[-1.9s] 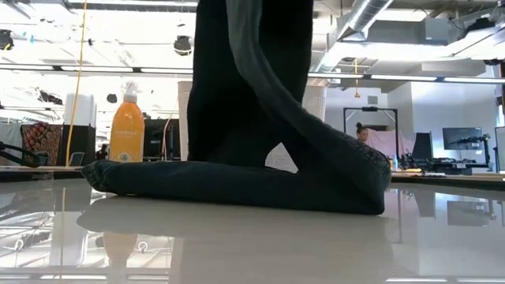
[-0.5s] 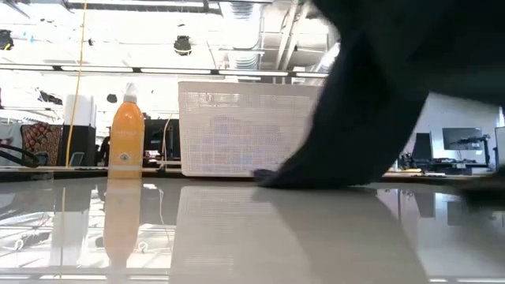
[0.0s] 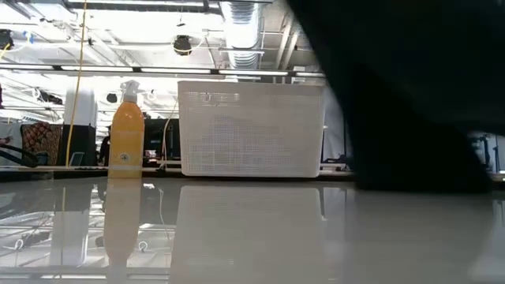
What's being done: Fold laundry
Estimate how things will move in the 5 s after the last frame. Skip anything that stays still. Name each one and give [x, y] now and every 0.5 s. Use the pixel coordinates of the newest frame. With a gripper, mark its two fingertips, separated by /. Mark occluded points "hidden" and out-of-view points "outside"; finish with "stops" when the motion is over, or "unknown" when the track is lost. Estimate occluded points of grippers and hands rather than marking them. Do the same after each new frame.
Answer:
dark blue jeans: [418, 83] [379, 106] [331, 103] [432, 91] [434, 99] [385, 96] [335, 93] [268, 97] [152, 124] [131, 131] [125, 132]
robot's right gripper: outside outside outside outside outside outside outside outside [442, 29]/[410, 43] [355, 155]/[350, 153] [388, 203]/[388, 203]

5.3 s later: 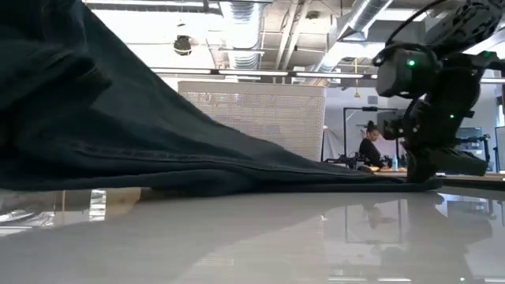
dark blue jeans: [122, 130] [122, 130] [122, 141] [125, 152] [125, 156] [122, 155] [119, 154] [123, 146] [130, 134] [138, 127] [147, 128]
robot's right gripper: [411, 188]/[411, 188] [410, 194]/[410, 193] [387, 158]/[387, 157] [328, 160]/[328, 159] [390, 191]/[388, 189] [397, 158]/[389, 153] [299, 85]/[298, 88] [274, 189]/[274, 187] [347, 168]/[347, 163] [270, 116]/[272, 118] [284, 207]/[284, 207]

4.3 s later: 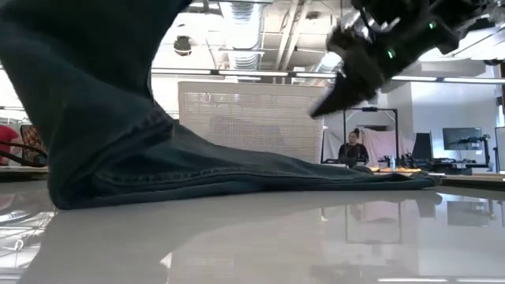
dark blue jeans: [134, 126] [143, 128] [153, 129] [162, 130] [154, 134] [158, 138] [162, 154] [175, 161] [185, 167] stops
robot's left gripper: outside outside outside outside outside outside outside outside outside outside [14, 95]/outside
robot's right gripper: [303, 113]/[305, 114] [256, 174]/[258, 175] [345, 211]/[342, 210] [367, 207]/[367, 206] [360, 196]/[360, 196] [360, 196]/[360, 195] [361, 196]/[360, 196] [359, 195]/[359, 195] [358, 194]/[357, 194] [356, 182]/[354, 182] [299, 62]/[294, 69]

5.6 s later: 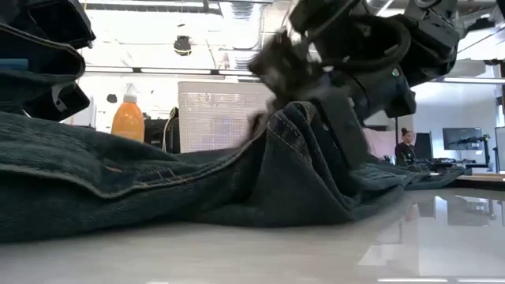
dark blue jeans: [181, 170] [201, 176] [217, 181] [217, 182] [222, 185] [222, 185] [206, 179] [189, 174] [170, 179] [157, 181] [155, 181]
robot's left gripper: [46, 100]/[3, 56] [42, 107]/outside [59, 109]/[2, 88] [113, 22]/outside [126, 97]/[65, 44] outside outside [128, 60]/[112, 32] outside outside outside
robot's right gripper: [217, 188]/[214, 184] [333, 210]/[326, 209] [365, 200]/[354, 200] [359, 191]/[348, 191] [335, 132]/[324, 133] [358, 162]/[352, 160] [354, 184]/[351, 180] [377, 147]/[374, 145] [393, 165]/[392, 162] [407, 194]/[405, 191] [407, 183]/[407, 178]

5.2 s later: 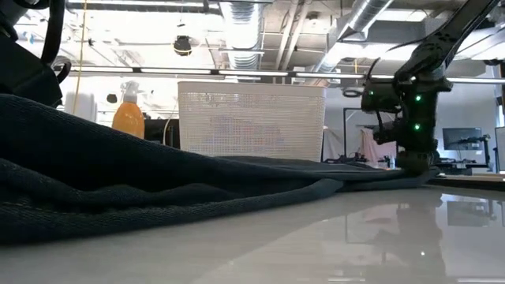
dark blue jeans: [154, 181] [154, 181] [154, 181] [154, 181] [157, 184] [158, 185] [158, 185] [158, 185] [185, 181] [260, 154] [264, 150]
robot's right gripper: [415, 176]/[417, 170] [403, 161]/[405, 157] [411, 184]/[412, 181] [418, 184]/[420, 179] [417, 154]/[418, 151] [352, 140]/[354, 139] [347, 162]/[357, 160] [348, 173]/[353, 172] [367, 111]/[367, 111] outside outside

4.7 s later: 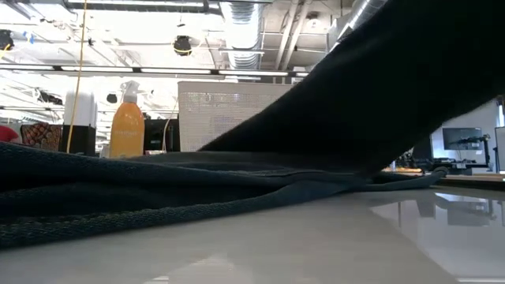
dark blue jeans: [264, 150] [264, 150] [241, 181] [241, 181] [241, 181] [241, 181] [241, 181] [241, 163] [241, 172] [241, 180] [245, 180]
robot's right gripper: outside outside outside [467, 88]/[455, 98] [375, 104]/[378, 109] [350, 153]/[358, 155] [344, 187]/[349, 186] [361, 122]/[361, 122] [392, 107]/[393, 107] [377, 98]/[377, 98] [462, 133]/[461, 133]

